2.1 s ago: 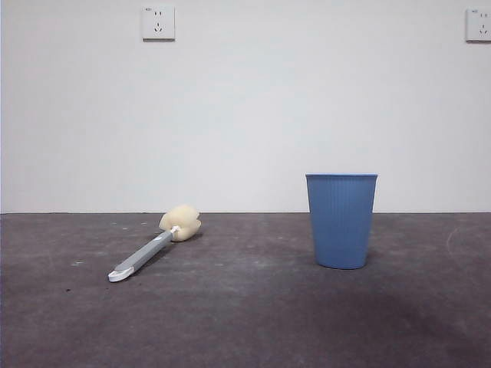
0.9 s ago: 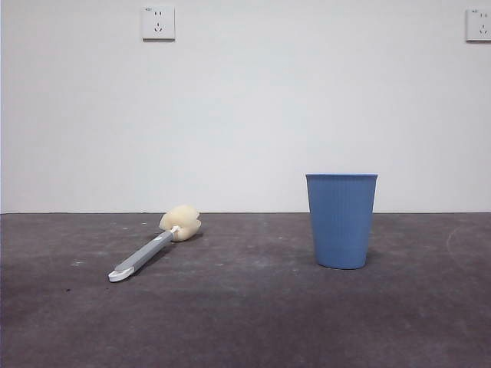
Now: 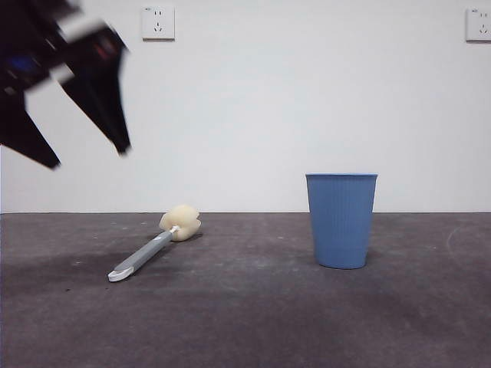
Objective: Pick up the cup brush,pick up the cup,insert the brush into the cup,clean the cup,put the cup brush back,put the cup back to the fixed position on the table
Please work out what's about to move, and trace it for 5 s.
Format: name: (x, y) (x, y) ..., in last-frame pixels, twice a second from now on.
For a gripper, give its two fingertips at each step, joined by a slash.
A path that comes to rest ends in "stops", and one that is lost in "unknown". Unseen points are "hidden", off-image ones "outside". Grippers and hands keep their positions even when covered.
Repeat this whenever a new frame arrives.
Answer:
cup brush with sponge head and grey handle: (159, 241) (159, 241) (159, 241) (159, 241) (163, 199) (145, 98) (120, 53) (117, 60) (117, 63) (118, 74) (132, 100)
blue ribbed plastic cup: (341, 219) (341, 219) (341, 219) (341, 219) (341, 219) (341, 219) (341, 219) (341, 219) (342, 219) (352, 208) (390, 184)
left gripper: (56, 166)/(125, 153) (108, 231)/(174, 236) (109, 255)/(174, 260) (118, 266)/(150, 270) (123, 218)/(137, 224) (97, 115)/(109, 119) (62, 70)/(73, 71) (54, 75)/(65, 77) (50, 78)/(62, 79) (37, 85)/(47, 87) (10, 104)/(15, 108)
right gripper: outside outside outside outside outside outside (332, 183)/(405, 201) (310, 210)/(378, 219) (308, 217)/(370, 223) (323, 211)/(375, 209) (370, 205)/(408, 186)

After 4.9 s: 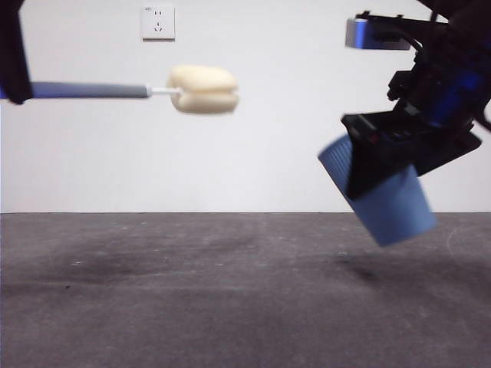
cup brush with sponge head and grey handle: (123, 90) (154, 123) (182, 155) (211, 182) (228, 195) (197, 195) (240, 196) (219, 194) (174, 159) (166, 189) (175, 231)
blue ribbed plastic cup: (378, 182) (419, 188) (412, 180) (376, 199) (367, 208) (396, 207) (367, 199) (402, 176) (417, 85) (413, 37) (407, 33)
left gripper: (14, 98)/(21, 102) (1, 120)/(1, 125) (38, 153)/(36, 159) (97, 179)/(92, 186) (117, 193)/(113, 200) (67, 191)/(61, 198) (130, 199)/(125, 206) (106, 201)/(104, 207) (114, 171)/(121, 177) (131, 205)/(147, 211) (143, 250)/(162, 256)
right gripper: (351, 197)/(396, 181) (419, 225)/(437, 198) (420, 226)/(418, 196) (393, 249)/(377, 205) (386, 256)/(368, 209) (412, 254)/(396, 207) (382, 248)/(371, 202) (408, 217)/(406, 178) (393, 104)/(438, 85) (374, 39)/(444, 40) (367, 28)/(441, 37)

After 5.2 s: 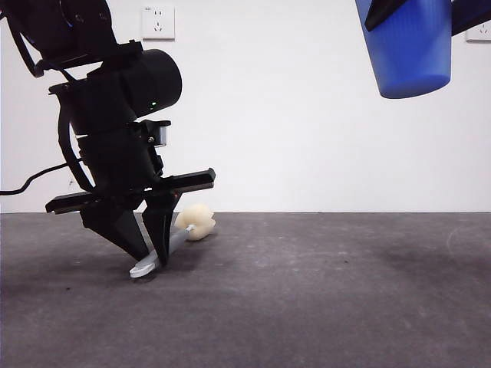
blue ribbed plastic cup: (408, 34) (370, 51) (327, 155) (325, 209) (328, 218) stops
left gripper: (146, 259)/(164, 265) (137, 259)/(186, 252) (94, 122)/(141, 108) (55, 45)/(101, 23) (51, 45)/(97, 24) (45, 49)/(90, 27) (30, 60)/(65, 30) (1, 76)/(31, 52) (11, 0)/(61, 12) outside outside
right gripper: (367, 29)/(442, 38) (333, 45)/(407, 56) (298, 156)/(354, 160) (298, 209)/(350, 210) (303, 218)/(359, 218) (319, 188)/(380, 196) (376, 38)/(437, 85) (470, 65)/(489, 111) stops

